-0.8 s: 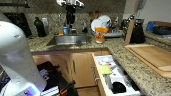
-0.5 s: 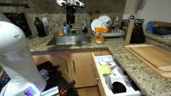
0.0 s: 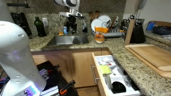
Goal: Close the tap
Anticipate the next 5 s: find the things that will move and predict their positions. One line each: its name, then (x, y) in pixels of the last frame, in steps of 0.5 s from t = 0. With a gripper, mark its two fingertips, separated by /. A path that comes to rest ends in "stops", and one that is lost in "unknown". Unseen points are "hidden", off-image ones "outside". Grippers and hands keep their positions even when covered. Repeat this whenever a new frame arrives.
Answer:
gripper: (73, 34)/(68, 32) (75, 36)/(70, 36) (77, 35)/(71, 35) (76, 33)/(70, 33) (76, 32)/(70, 33) (79, 33)/(74, 34) (77, 32)/(72, 33) (77, 32)/(71, 33) (78, 32)/(73, 33) (78, 30)/(73, 32) (76, 29)/(71, 30)

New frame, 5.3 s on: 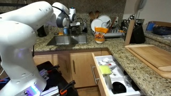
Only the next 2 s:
gripper: (77, 30)/(72, 30) (77, 32)/(72, 33) (77, 31)/(72, 32) (76, 31)/(74, 32) (76, 32)/(75, 32)

